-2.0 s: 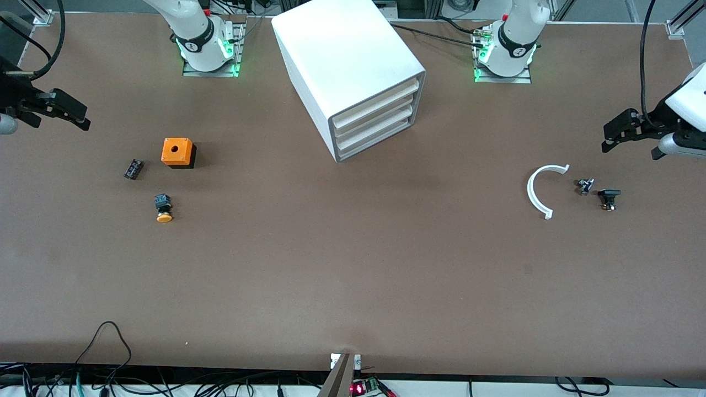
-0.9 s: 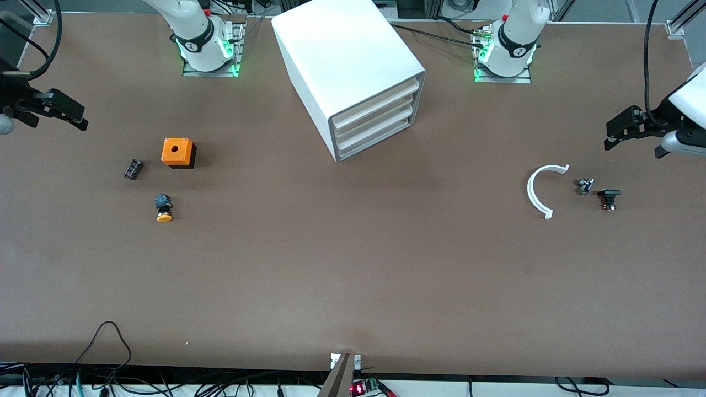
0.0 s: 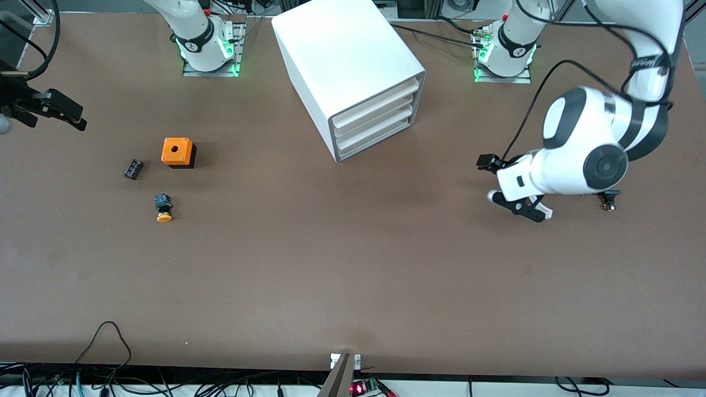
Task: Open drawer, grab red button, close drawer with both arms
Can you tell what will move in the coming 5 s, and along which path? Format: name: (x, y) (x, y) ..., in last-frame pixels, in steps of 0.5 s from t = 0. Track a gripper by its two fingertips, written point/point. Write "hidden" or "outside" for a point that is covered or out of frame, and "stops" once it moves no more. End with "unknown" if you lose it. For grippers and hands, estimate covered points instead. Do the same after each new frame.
white drawer: (354, 84) (354, 84) (354, 84) (354, 84) (354, 84) (356, 87) (385, 133) (392, 144) stops
red push button: hidden hidden hidden hidden hidden hidden (397, 151) (402, 163) stops
robot's left gripper: (482, 166)/(512, 180) (438, 149)/(457, 161) (407, 121)/(419, 134) (394, 104)/(404, 118) (388, 101)/(393, 107) (394, 112)/(396, 114) (423, 155)/(425, 157) (436, 180)/(447, 189) (497, 197)/(517, 211) (578, 171)/(612, 184) (598, 152)/(640, 151)
robot's right gripper: (38, 124)/(83, 127) (68, 141)/(111, 143) (83, 155)/(126, 155) (104, 157)/(147, 154) (105, 157)/(148, 155) (128, 161)/(168, 157) (167, 174)/(206, 165) (258, 180)/(293, 160) (343, 172)/(363, 140) (379, 169)/(383, 137) (390, 173)/(388, 143)

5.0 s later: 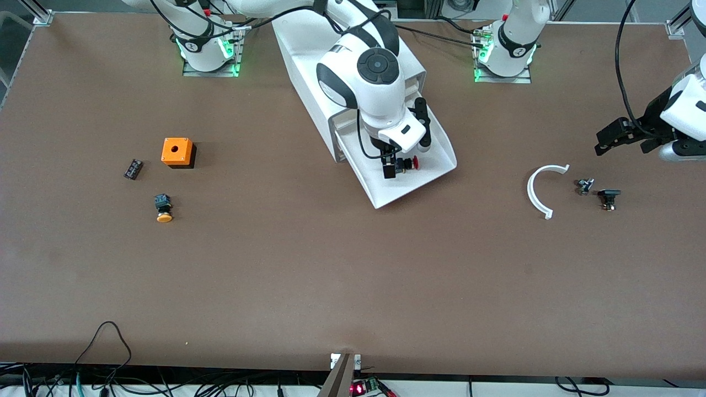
white drawer: (393, 146) (393, 146) (393, 146) (393, 146) (393, 146) (393, 146) (393, 146) (393, 146) (393, 146) (388, 137) (363, 97)
red push button: (403, 164) (403, 164) (403, 164) (403, 164) (409, 157) (390, 156) (318, 193) (258, 216) (229, 209) (208, 204) (208, 206)
robot's left gripper: (598, 152)/(640, 150) (601, 152)/(643, 148) (608, 152)/(651, 147) (609, 155)/(651, 150) (606, 152)/(649, 147) (603, 153)/(645, 148) (535, 181)/(572, 171) (466, 213)/(496, 200) (425, 207)/(451, 196) (411, 190)/(438, 181) (380, 149)/(409, 147)
robot's right gripper: (389, 174)/(387, 144) (392, 176)/(388, 147) (394, 181)/(391, 155) (397, 173)/(396, 161) (403, 167)/(401, 154) (384, 164)/(386, 151) (305, 200)/(319, 189) (236, 212)/(252, 209) (182, 211)/(197, 212) (198, 204)/(211, 205) (199, 201)/(214, 200)

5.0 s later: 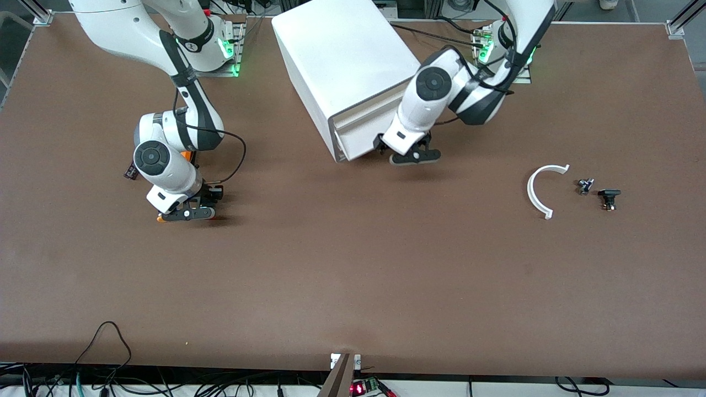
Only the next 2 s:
white drawer: (364, 98) (354, 84) stops
robot's left gripper: (382, 152)/(411, 149) (375, 133)/(404, 132) (394, 151)/(423, 147) (480, 198)/(512, 190) (565, 165)/(606, 161)
robot's right gripper: (200, 201)/(214, 200) (180, 208)/(212, 209) (142, 191)/(182, 195) (109, 173)/(152, 179) (75, 156)/(117, 162)

